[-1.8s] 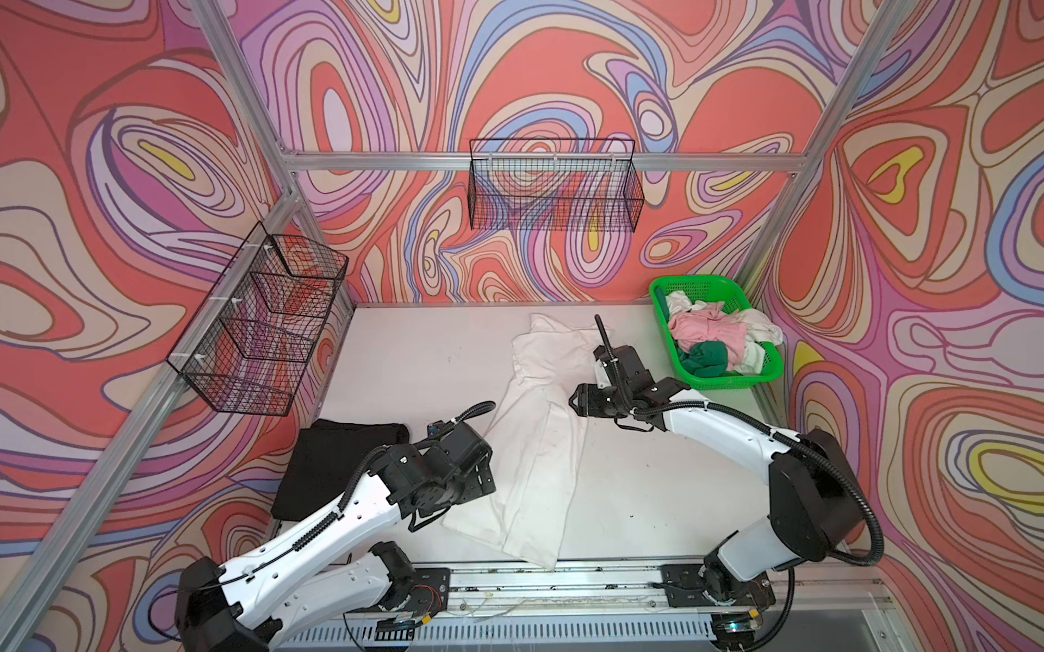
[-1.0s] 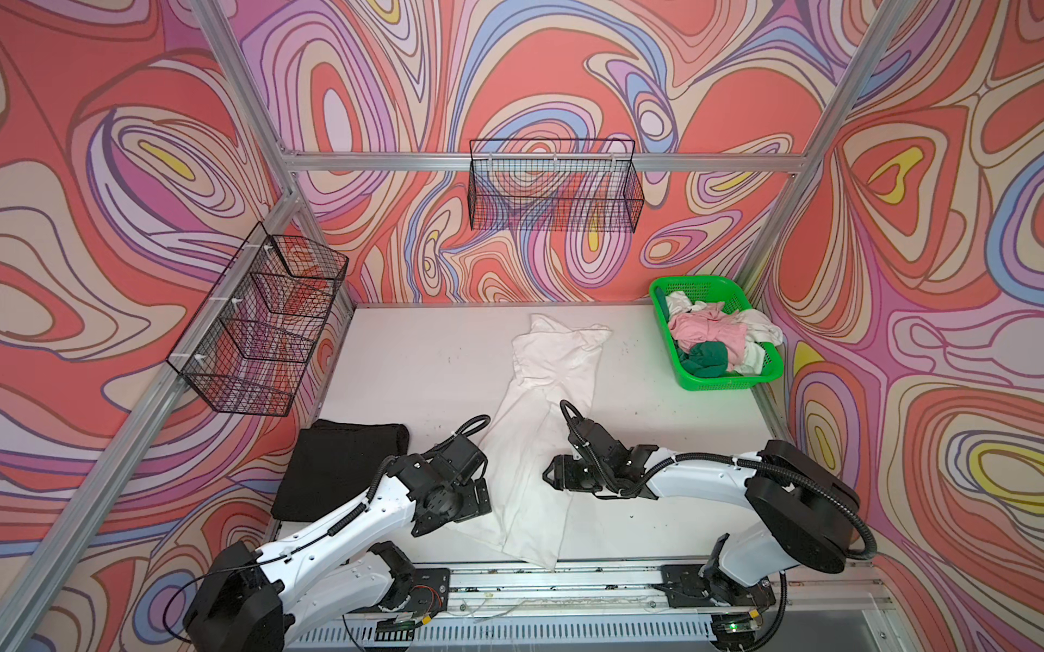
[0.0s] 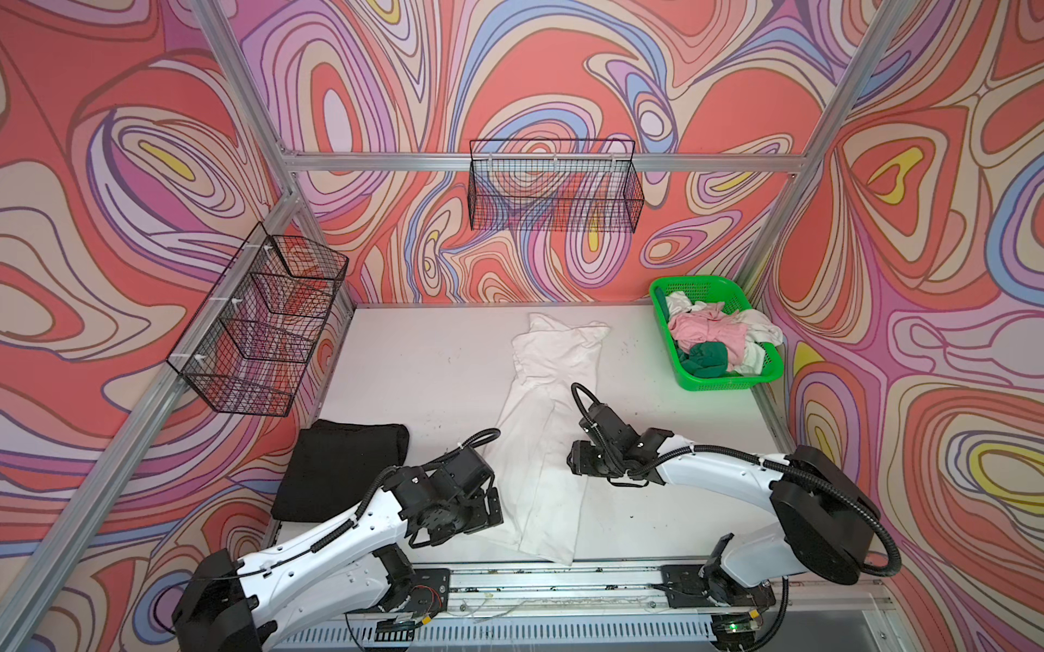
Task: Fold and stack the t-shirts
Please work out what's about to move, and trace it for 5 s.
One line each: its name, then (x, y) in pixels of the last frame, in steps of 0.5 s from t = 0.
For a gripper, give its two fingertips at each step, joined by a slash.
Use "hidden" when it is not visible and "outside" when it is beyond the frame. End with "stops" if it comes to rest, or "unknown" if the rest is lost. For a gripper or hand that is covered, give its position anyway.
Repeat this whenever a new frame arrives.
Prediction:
white t-shirt with black print: (540, 440) (541, 440) (552, 442) (559, 443) (559, 443) (559, 443) (563, 443) (566, 443) stops
robot's left gripper: (457, 530)/(500, 516) (431, 504)/(476, 489) (439, 517)/(483, 503) (444, 522)/(487, 507) (445, 524)/(487, 509) (446, 525)/(488, 510) (447, 526)/(489, 511) (447, 526)/(489, 511) (472, 460)/(515, 449) (489, 456)/(528, 447) (503, 485)/(542, 476)
robot's right gripper: (567, 461)/(588, 464) (530, 501)/(551, 500) (562, 500)/(583, 501) (548, 505)/(566, 503) (547, 505)/(556, 505) (551, 504)/(551, 504) (563, 502)/(563, 502) (566, 504)/(576, 505) (579, 419)/(598, 422) (584, 349)/(598, 352) (583, 341)/(593, 343)

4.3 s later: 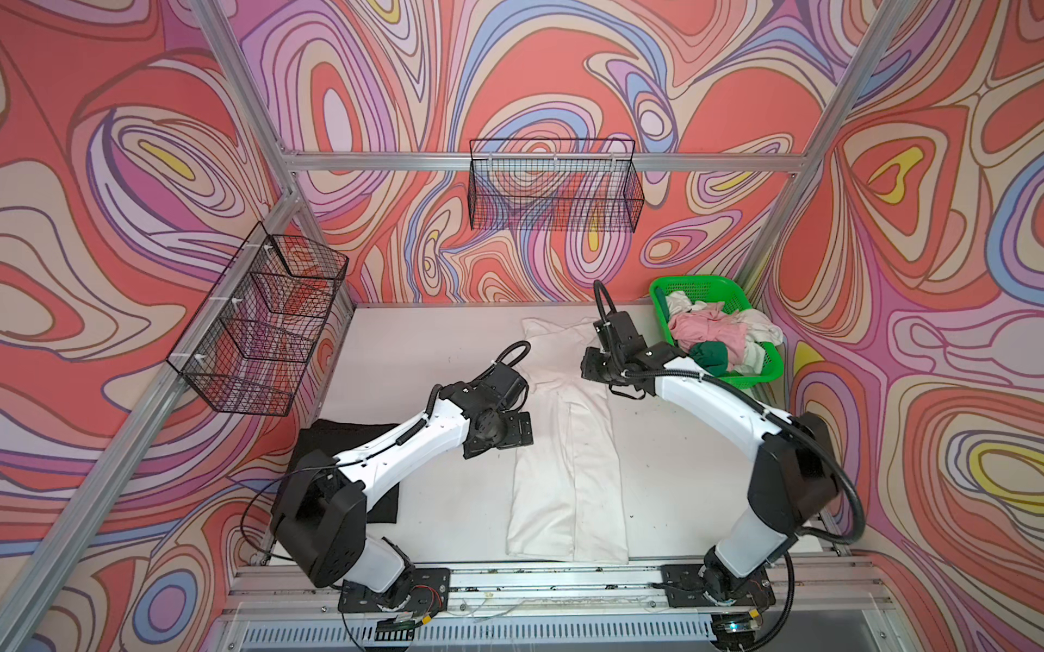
white t-shirt with black print: (566, 443) (568, 438) (569, 434) (569, 434) (569, 434) (569, 434) (569, 434) (569, 434) (569, 432) (567, 419) (565, 397)
robot's left gripper: (486, 444)/(526, 437) (500, 477)/(538, 468) (503, 488)/(540, 476) (498, 499)/(536, 485) (483, 536)/(520, 522) (501, 544)/(530, 534) (517, 545)/(534, 539) (521, 544)/(528, 541) (516, 543)/(517, 542) (519, 513)/(520, 512) (520, 456)/(520, 455)
robot's right gripper: (582, 365)/(598, 369) (577, 342)/(589, 344) (580, 332)/(588, 334) (584, 330)/(607, 336) (609, 416)/(638, 427) (622, 502)/(648, 512) (622, 531)/(644, 538) (619, 533)/(629, 536) (623, 528)/(623, 528) (614, 494)/(615, 494) (613, 437)/(613, 437)

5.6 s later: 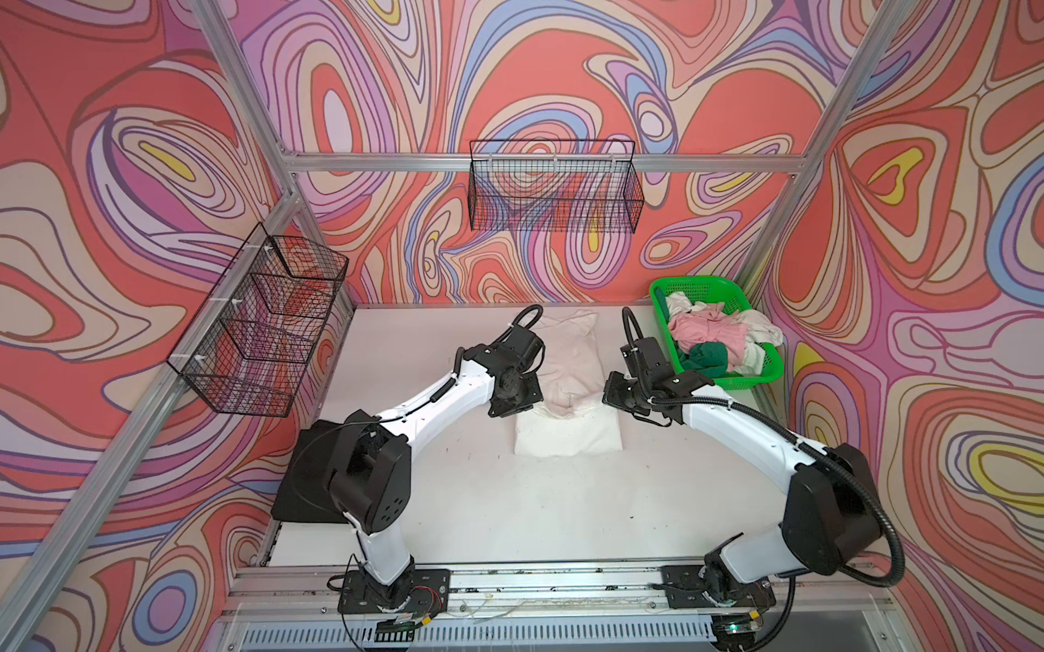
white t-shirt with black print: (566, 388) (566, 385) (565, 379) (564, 373) (564, 373) (564, 373) (564, 378) (560, 400) (556, 422) (551, 434) (544, 439)
robot's left gripper: (528, 404)/(529, 404) (528, 393)/(529, 392) (529, 384)/(529, 384) (528, 377)/(533, 375) (518, 367)/(542, 357) (515, 400)/(547, 385) (530, 422)/(561, 409) (526, 432)/(557, 419) (520, 477)/(553, 466) (481, 514)/(522, 502) (461, 535)/(497, 523)
robot's right gripper: (607, 394)/(607, 394) (602, 385)/(602, 385) (600, 375)/(600, 375) (597, 372)/(597, 372) (594, 362)/(603, 367) (594, 361)/(610, 368) (584, 407)/(598, 413) (594, 426)/(608, 434) (602, 476)/(618, 483) (612, 493)/(633, 501) (595, 513)/(615, 518)

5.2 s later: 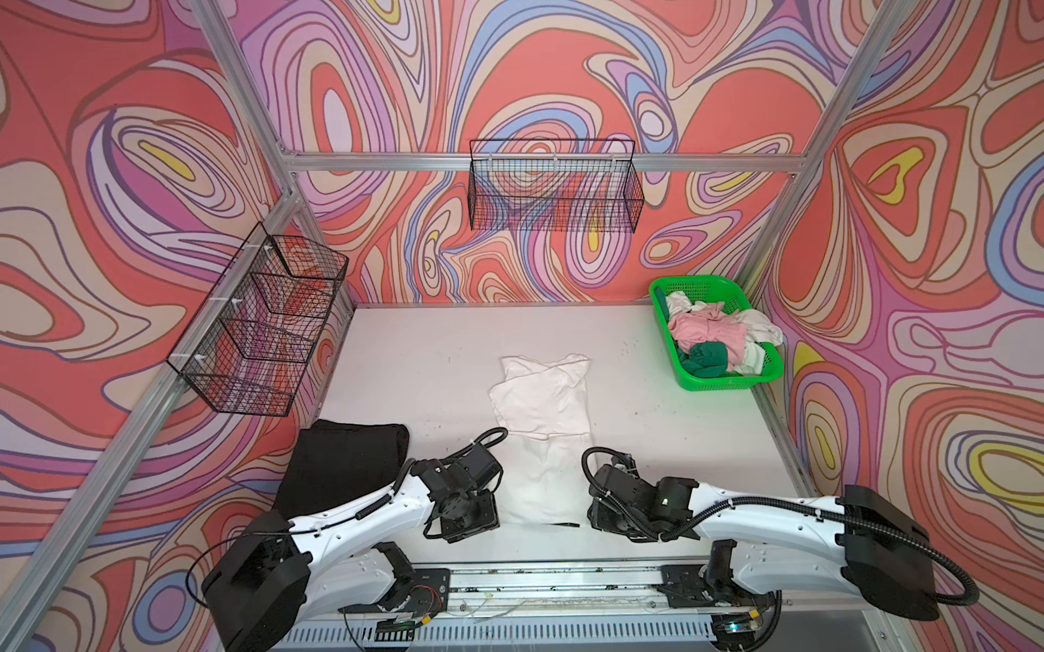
white t-shirt with black print: (542, 442) (543, 442) (545, 442) (544, 437) (544, 432) (543, 424) (546, 411) stops
robot's left gripper: (470, 533)/(496, 524) (482, 528)/(502, 521) (497, 521)/(507, 518) (503, 519)/(504, 519) (498, 513)/(500, 512) (504, 460)/(505, 460) (511, 419)/(512, 418) (505, 406)/(506, 406) (505, 392)/(506, 392) (507, 383)/(509, 382) (506, 377)/(510, 375)
robot's right gripper: (589, 514)/(607, 518) (585, 514)/(599, 517) (590, 520)/(607, 523) (592, 520)/(594, 521) (592, 507)/(592, 507) (592, 458)/(592, 458) (597, 411)/(597, 411) (590, 391)/(590, 391) (587, 382)/(587, 382) stops

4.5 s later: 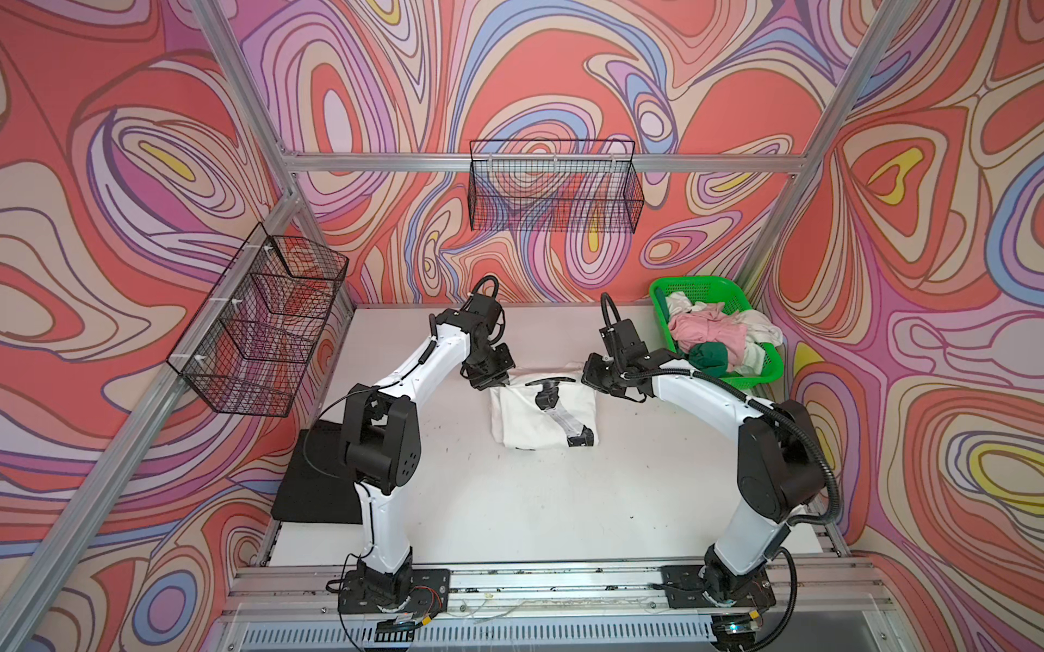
robot's left gripper: (507, 383)/(508, 382) (506, 377)/(510, 375) (500, 374)/(514, 367) (496, 366)/(521, 348) (520, 401)/(544, 385) (513, 389)/(535, 373) (501, 395)/(531, 373) (474, 419)/(505, 397) (489, 438)/(521, 418) (506, 434)/(527, 420) (514, 431)/(523, 425)
robot's right gripper: (586, 378)/(586, 378) (583, 376)/(583, 376) (575, 368)/(584, 372) (572, 347)/(589, 355) (566, 373)/(572, 376) (558, 370)/(567, 373) (571, 382)/(590, 389) (587, 402)/(615, 413) (580, 407)/(604, 418) (567, 402)/(582, 412) (565, 411)/(571, 416)

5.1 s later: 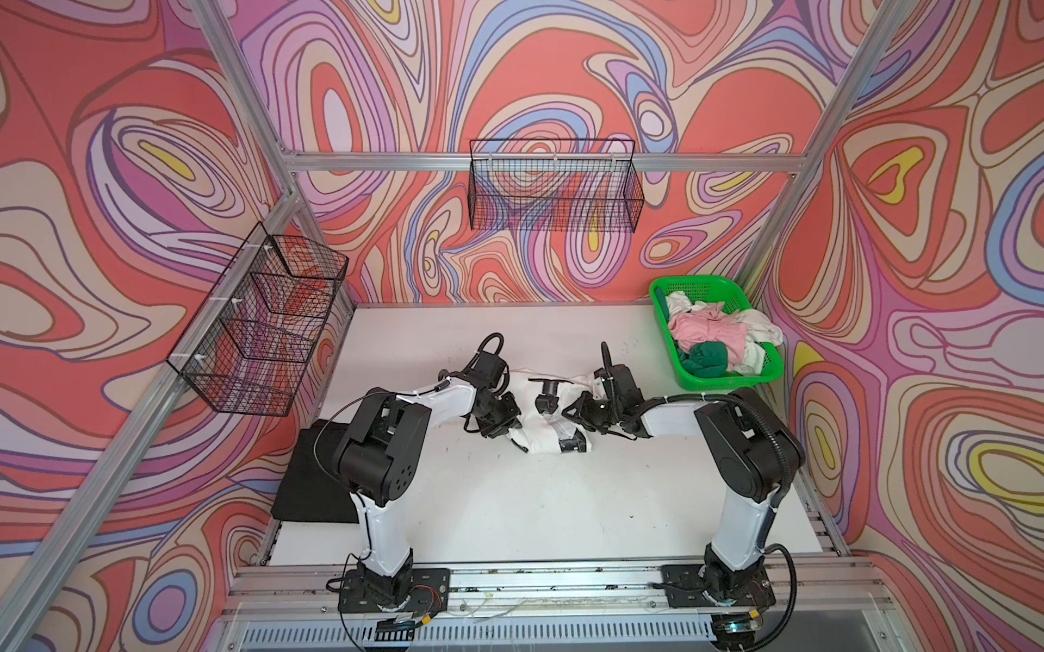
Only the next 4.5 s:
white t-shirt with black print: (550, 414) (514, 421) (446, 434) (380, 451) (346, 461) (339, 482) (340, 492) stops
robot's left gripper: (517, 430)/(521, 427) (500, 422)/(503, 420) (417, 407)/(420, 404) (349, 437)/(353, 434) (322, 438)/(326, 435) (291, 460)/(322, 433) (282, 464)/(326, 423) (327, 443)/(374, 414) (360, 436)/(404, 416) (379, 425)/(420, 416)
robot's right gripper: (562, 415)/(566, 417) (534, 424)/(536, 425) (445, 425)/(446, 426) (383, 456)/(385, 456) (361, 456)/(363, 456) (367, 475)/(368, 475) (370, 482)/(373, 481) (381, 442)/(412, 436) (578, 339)/(615, 346) (680, 380)/(723, 394)

